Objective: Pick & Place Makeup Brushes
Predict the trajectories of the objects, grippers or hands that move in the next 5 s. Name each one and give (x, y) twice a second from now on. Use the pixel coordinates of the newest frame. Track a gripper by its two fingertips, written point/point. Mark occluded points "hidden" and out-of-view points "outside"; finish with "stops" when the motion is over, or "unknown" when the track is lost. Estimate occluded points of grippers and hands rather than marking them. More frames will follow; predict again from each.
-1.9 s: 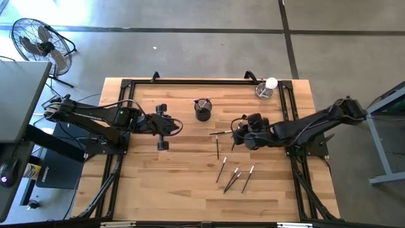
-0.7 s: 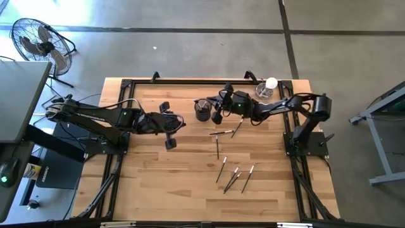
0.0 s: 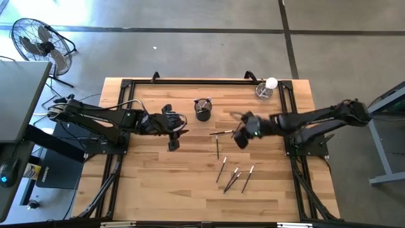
small black makeup brush: (218, 147) (218, 147) (218, 147) (218, 147) (217, 147) (217, 147) (215, 147) (210, 146) stops
robot's left gripper: (187, 123)/(189, 130) (203, 132)/(206, 139) (224, 143)/(228, 149) (226, 149)/(231, 154) (224, 151)/(229, 155) (224, 153)/(227, 156) (223, 155)/(226, 157) (214, 153)/(218, 156) (208, 149)/(208, 149) (180, 144)/(180, 144) (171, 145)/(171, 145)
robot's right gripper: (234, 134)/(234, 134) (257, 151)/(257, 151) (266, 153)/(266, 153) (266, 154)/(266, 154) (267, 155)/(267, 155) (266, 156)/(266, 155) (266, 156)/(266, 156) (265, 156)/(265, 156) (254, 158)/(254, 158) (239, 158)/(239, 158) (251, 162)/(253, 162)

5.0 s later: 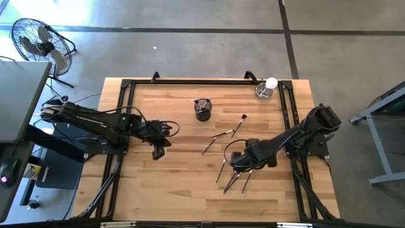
black makeup brush with silver ferrule: (248, 179) (248, 179) (247, 179) (249, 179) (250, 179) (248, 162) (236, 126) (214, 100) (206, 103) (204, 107) (204, 108)
robot's left gripper: (171, 145)/(171, 145) (171, 146)/(171, 146) (171, 146)/(171, 146) (171, 146)/(171, 146) (171, 146)/(171, 146) (171, 146)/(171, 146) (179, 135)/(179, 135) (180, 124)/(180, 124) (183, 123)/(183, 123) (183, 126)/(184, 129) (183, 127)/(184, 129)
robot's right gripper: (251, 162)/(253, 162) (252, 166)/(256, 166) (253, 162)/(255, 162) (253, 161)/(255, 161) (253, 160)/(255, 160) (247, 152)/(247, 152) (234, 104)/(234, 104) (212, 82)/(212, 82) (205, 97)/(205, 96) (218, 107)/(221, 103) (230, 135)/(230, 135)

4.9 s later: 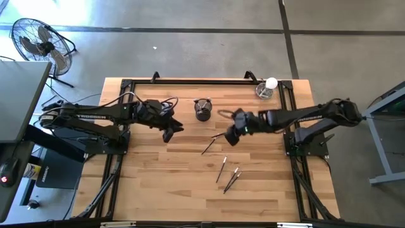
black makeup brush with silver ferrule: (231, 179) (231, 179) (231, 179) (231, 179) (231, 179) (231, 179) (229, 179) hidden hidden (224, 128) (225, 127)
robot's left gripper: (183, 126)/(184, 129) (181, 135)/(181, 136) (179, 141)/(179, 141) (174, 145)/(174, 145) (172, 147)/(172, 147) (172, 147)/(172, 147) (172, 147)/(172, 147) (177, 145)/(177, 145) (200, 135)/(198, 143) (223, 123)/(222, 133) (231, 123)/(230, 130)
robot's right gripper: (227, 130)/(228, 129) (231, 142)/(231, 142) (225, 141)/(225, 141) (231, 164)/(232, 164) (237, 166)/(241, 167) (237, 168)/(240, 169) (236, 166)/(236, 166) (226, 148)/(226, 148) (220, 120)/(220, 120) (217, 119)/(217, 119) (216, 122)/(216, 122)

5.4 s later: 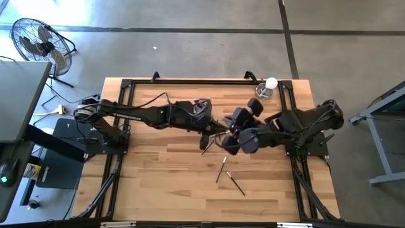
black makeup brush with silver ferrule: (227, 126) (211, 104) (208, 99) (205, 106) hidden (202, 106) stops
robot's left gripper: (227, 129)/(227, 129) (215, 111)/(215, 111) (208, 99)/(208, 99) (208, 99)/(209, 104) (209, 104)/(210, 109) (182, 145)/(182, 145) (168, 145)/(168, 145) (161, 143)/(161, 143) stops
robot's right gripper: (224, 120)/(225, 119) (235, 127)/(239, 123) (233, 128)/(238, 126) (232, 128)/(236, 127) (231, 135)/(235, 132) (232, 139)/(235, 136) (221, 152)/(221, 152) (228, 173)/(228, 173) (225, 172)/(227, 170) (226, 172)/(228, 170) (227, 176)/(228, 175)

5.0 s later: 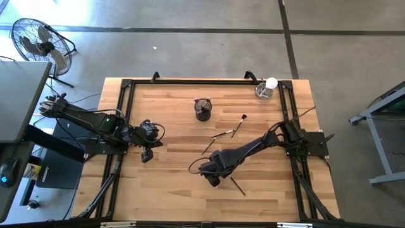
black makeup brush with silver ferrule: (236, 184) (235, 181) (216, 150) (197, 136) (197, 132) (197, 118) (203, 98) (207, 97) hidden (204, 106) (204, 106)
robot's left gripper: (163, 144)/(163, 144) (165, 144)/(165, 144) (186, 142)/(185, 149) (201, 131)/(201, 141) (202, 127)/(202, 132) (200, 118)/(201, 118) (207, 95)/(207, 95) (212, 93)/(212, 93) (210, 95)/(213, 99) (204, 96)/(204, 96) (182, 134)/(182, 134)
robot's right gripper: (227, 176)/(228, 175) (226, 170)/(226, 170) (212, 141)/(212, 141) (196, 131)/(196, 131) (194, 127)/(194, 127) (214, 121)/(216, 118) (243, 133)/(247, 129) (251, 146)/(255, 142) (252, 136)/(255, 133) (250, 133)/(254, 130) (227, 139)/(228, 139)

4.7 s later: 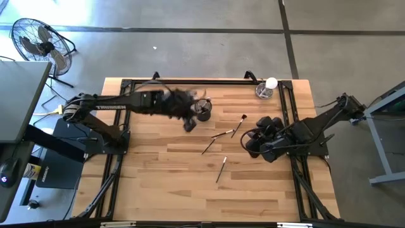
black makeup brush with silver ferrule: (221, 170) (221, 170) (221, 170) (221, 170) (221, 170) (218, 170) (201, 137) (192, 130) (193, 124) (197, 106) (200, 94)
robot's left gripper: (198, 113)/(198, 113) (174, 138)/(174, 138) (165, 140)/(165, 140) (164, 142)/(164, 142) (164, 142)/(164, 142) (165, 141)/(165, 141) (181, 137)/(180, 145) (192, 123)/(190, 136) (200, 123)/(200, 127) (199, 101)/(199, 101) (206, 90)/(206, 91)
robot's right gripper: (248, 135)/(252, 132) (212, 141)/(212, 141) (219, 150)/(220, 150) (227, 156)/(232, 157) (226, 156)/(229, 157) (221, 154)/(221, 154) (201, 130)/(201, 130) (193, 122)/(193, 122) (191, 113)/(191, 113) (209, 111)/(214, 107) (228, 127)/(232, 125)

